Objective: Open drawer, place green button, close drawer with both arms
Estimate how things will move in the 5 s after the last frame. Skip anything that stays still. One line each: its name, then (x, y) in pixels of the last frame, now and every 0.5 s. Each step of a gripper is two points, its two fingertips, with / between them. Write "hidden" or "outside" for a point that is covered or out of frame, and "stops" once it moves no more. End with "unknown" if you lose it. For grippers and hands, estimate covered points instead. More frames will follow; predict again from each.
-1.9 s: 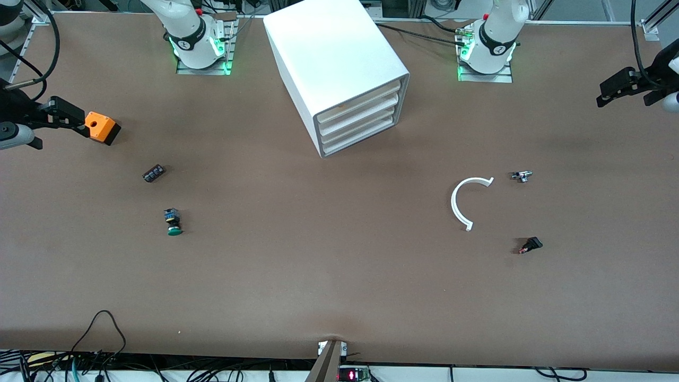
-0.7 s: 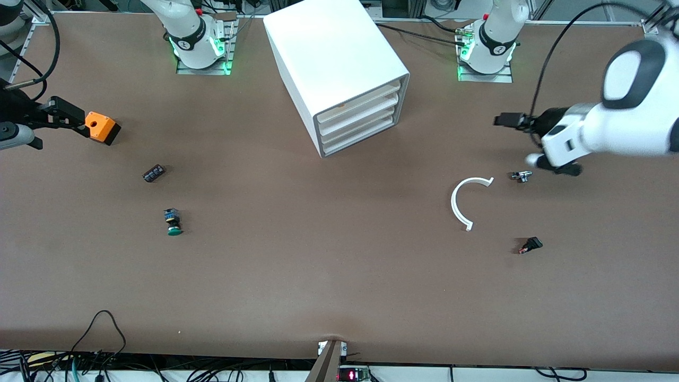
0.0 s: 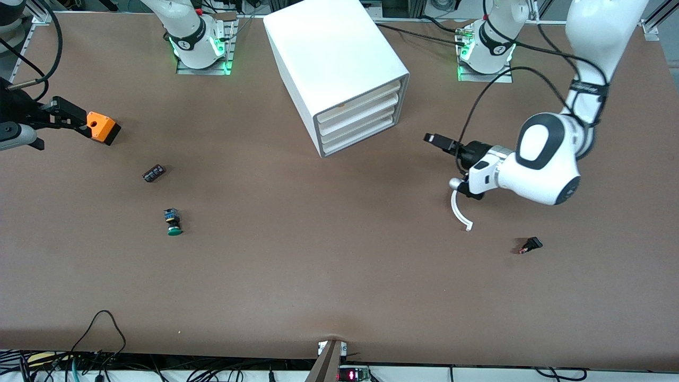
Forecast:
white drawer: (347, 108) (347, 108) (347, 108) (347, 108) (348, 110) (353, 117) (362, 129) (370, 141) stops
robot's left gripper: (426, 137)/(444, 146) (397, 132)/(404, 143) (360, 118)/(364, 128) (353, 119)/(356, 125) (355, 124)/(355, 125) (359, 137)/(359, 138) (370, 150)/(370, 151) (377, 165)/(379, 168) (390, 164)/(393, 167) (404, 157)/(413, 161) (457, 156)/(475, 170)
robot's right gripper: (45, 146)/(89, 135) (45, 146)/(89, 135) (45, 146)/(89, 135) (45, 146)/(89, 135) (49, 153)/(92, 142) (69, 178)/(109, 166) (113, 195)/(145, 186) (145, 221)/(173, 209) (156, 225)/(181, 215) (168, 220)/(181, 214) (169, 220)/(178, 216)

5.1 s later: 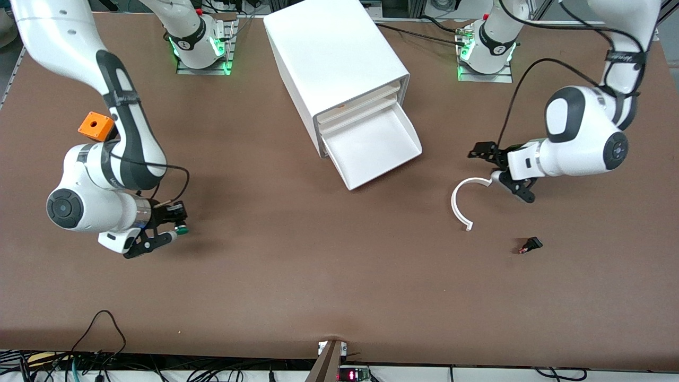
green button: (179, 222) (266, 199) hidden hidden hidden hidden hidden (364, 152) stops
robot's left gripper: (470, 156)/(491, 171) (507, 146)/(536, 154) (508, 146)/(537, 152) (507, 147)/(537, 150) (507, 147)/(537, 150) (507, 147)/(537, 149) (507, 147)/(537, 147) (507, 146)/(537, 147) (483, 150)/(517, 143) (454, 161)/(485, 150) (409, 178)/(436, 166)
robot's right gripper: (174, 218)/(184, 214) (273, 192)/(284, 189) (348, 169)/(359, 167) (357, 156)/(367, 155) (357, 150)/(367, 149) (346, 155)/(374, 154) (267, 187)/(302, 189) (170, 192)/(209, 184) (83, 152)/(121, 136) (76, 145)/(116, 129) (74, 142)/(118, 129)

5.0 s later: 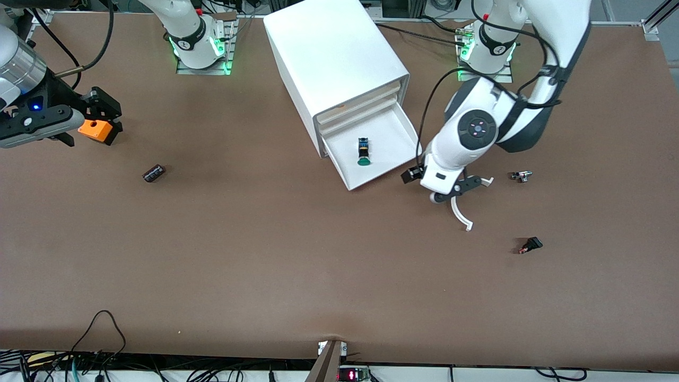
green button: (364, 152) (364, 152) (361, 150) (355, 141) hidden hidden hidden hidden hidden hidden hidden
white drawer: (371, 143) (371, 143) (367, 139) (358, 125) (347, 108) stops
robot's left gripper: (409, 178)/(436, 166) (393, 185)/(418, 173) (378, 177)/(402, 165) (364, 161)/(388, 150) (352, 146)/(376, 135) (349, 146)/(372, 135) (367, 164)/(393, 152) (416, 189)/(446, 182) (458, 181)/(491, 177) (527, 156)/(566, 154) (572, 126)/(614, 123)
robot's right gripper: (74, 142)/(118, 129) (66, 142)/(111, 129) (73, 147)/(117, 137) (69, 147)/(114, 138) stops

